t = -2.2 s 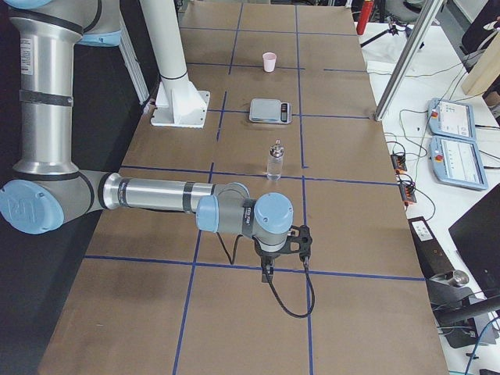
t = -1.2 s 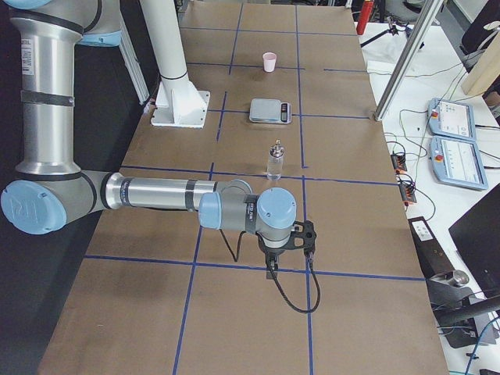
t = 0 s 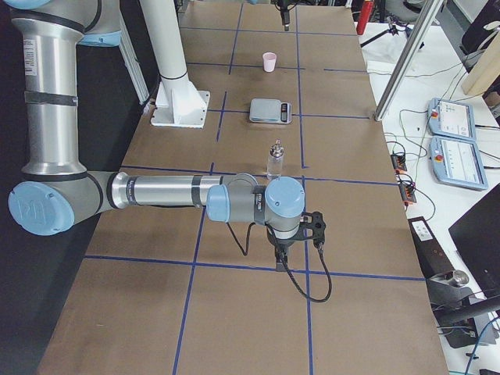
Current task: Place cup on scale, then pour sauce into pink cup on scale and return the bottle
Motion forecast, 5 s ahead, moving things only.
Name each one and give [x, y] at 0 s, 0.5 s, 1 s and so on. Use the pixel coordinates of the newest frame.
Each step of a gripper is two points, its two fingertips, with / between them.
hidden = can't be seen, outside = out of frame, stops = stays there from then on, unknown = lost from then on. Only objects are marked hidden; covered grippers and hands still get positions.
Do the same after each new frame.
pink cup: [270, 62] [270, 62] [270, 62] [269, 62] [269, 62] [269, 62] [269, 66] [269, 76] [269, 86] [268, 93] [267, 96]
robot's left gripper: [285, 25]/[288, 31] [274, 40]/[277, 46] [270, 46]/[273, 53] [270, 50]/[273, 57] [269, 52]/[272, 58] [268, 57]/[269, 59] [269, 54]/[269, 55] [274, 59]/[274, 59] [269, 81]/[269, 81] [265, 90]/[265, 90] [263, 94]/[264, 94]
robot's right gripper: [280, 236]/[281, 264] [281, 234]/[282, 262] [282, 230]/[283, 259] [282, 229]/[283, 258] [282, 229]/[283, 258] [282, 229]/[283, 258] [282, 228]/[284, 257] [283, 223]/[285, 251] stops

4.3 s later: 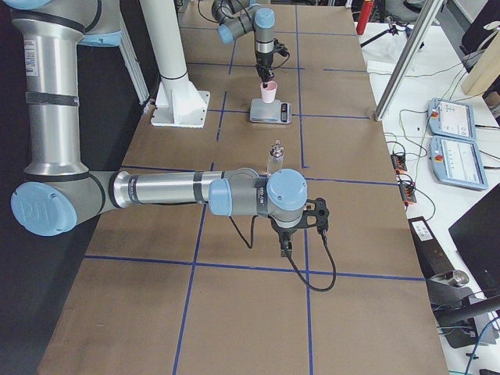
robot's left gripper: [266, 87]/[266, 87] [264, 93]/[264, 93] [263, 94]/[264, 94] [261, 86]/[267, 92] [264, 66]/[271, 73] [284, 40]/[291, 46] [302, 11]/[307, 18] outside/[307, 2] outside/[301, 1] outside/[294, 6] outside/[293, 7]
robot's right gripper: [284, 220]/[285, 249] [284, 220]/[285, 248] [284, 219]/[286, 248] [286, 217]/[288, 245] [289, 191]/[288, 219] [274, 152]/[270, 176] [265, 140]/[260, 160] [259, 141]/[256, 160] [257, 141]/[256, 159] [266, 152]/[266, 169] [267, 154]/[268, 169]

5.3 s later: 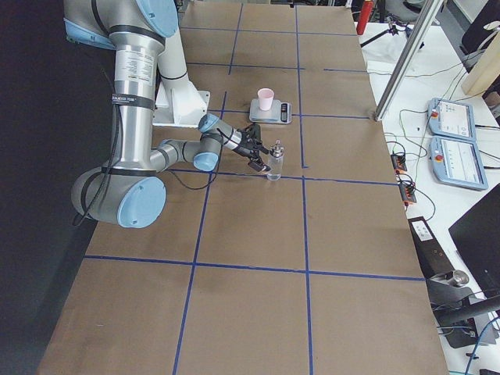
clear glass bottle with metal spout: [275, 162] [275, 162] [275, 162] [276, 161] [278, 159] [280, 153] [284, 135] [288, 117] [287, 108] [283, 107] [276, 106]
robot's left gripper: outside/[293, 7] outside/[293, 7] outside/[293, 8] outside/[293, 8] outside/[293, 8] outside/[293, 7] outside/[293, 7] outside outside outside outside
robot's right gripper: [269, 154]/[270, 170] [270, 157]/[270, 172] [272, 160]/[273, 175] [276, 161]/[277, 175] [278, 160]/[279, 174] [284, 155]/[286, 165] [288, 135]/[292, 144] [292, 114]/[298, 120] [294, 115]/[301, 118] [289, 118]/[296, 117] [280, 113]/[285, 110]

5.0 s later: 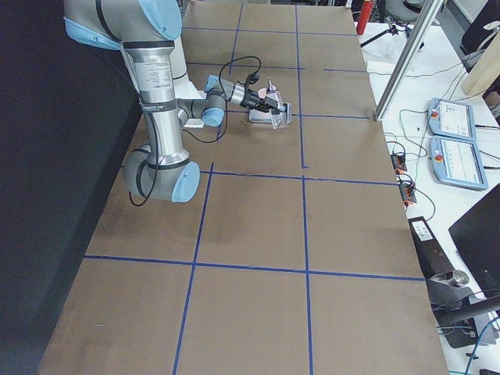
clear glass bottle with metal spout: [276, 106] [277, 103] [278, 101] [279, 100] [280, 100] [280, 101] [280, 102] [280, 103] [279, 96] [277, 89] [276, 82]
robot's right gripper: [280, 113]/[285, 110] [279, 113]/[284, 108] [283, 106]/[286, 96] [285, 108]/[287, 96] [286, 107]/[288, 94] [287, 106]/[289, 92] [287, 105]/[289, 91] [285, 109]/[288, 97] [282, 111]/[285, 102] [278, 101]/[282, 97] [280, 90]/[284, 91]

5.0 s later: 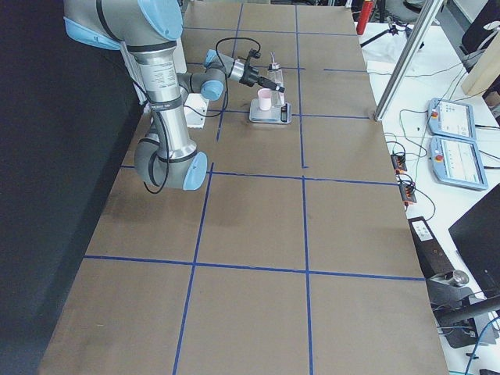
clear glass bottle with metal spout: [276, 82] [281, 101] [286, 119] [290, 138] [287, 147] [284, 155] [283, 158] [281, 161] [280, 163] stops
robot's right gripper: [280, 90]/[284, 91] [290, 97]/[291, 104] [297, 119]/[295, 129] [295, 141]/[292, 151] [293, 151]/[289, 162] [289, 156]/[286, 167] [288, 161]/[285, 171] [287, 163]/[284, 173] [286, 163]/[283, 173] [285, 157]/[281, 172] [280, 151]/[276, 167]

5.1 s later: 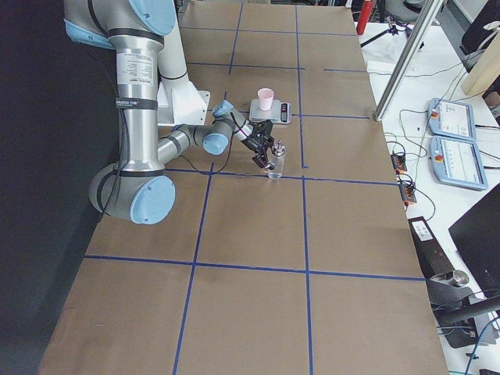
robot's left gripper: outside outside outside outside outside outside outside outside outside/[286, 0] outside outside
robot's right gripper: [278, 153]/[274, 169] [271, 158]/[267, 173] [264, 150]/[259, 164] [251, 146]/[247, 159] [249, 141]/[248, 156] [262, 151]/[265, 169] [275, 190]/[283, 213] [279, 220]/[286, 245] [276, 230]/[281, 257] [276, 232]/[280, 258] [272, 235]/[276, 262]

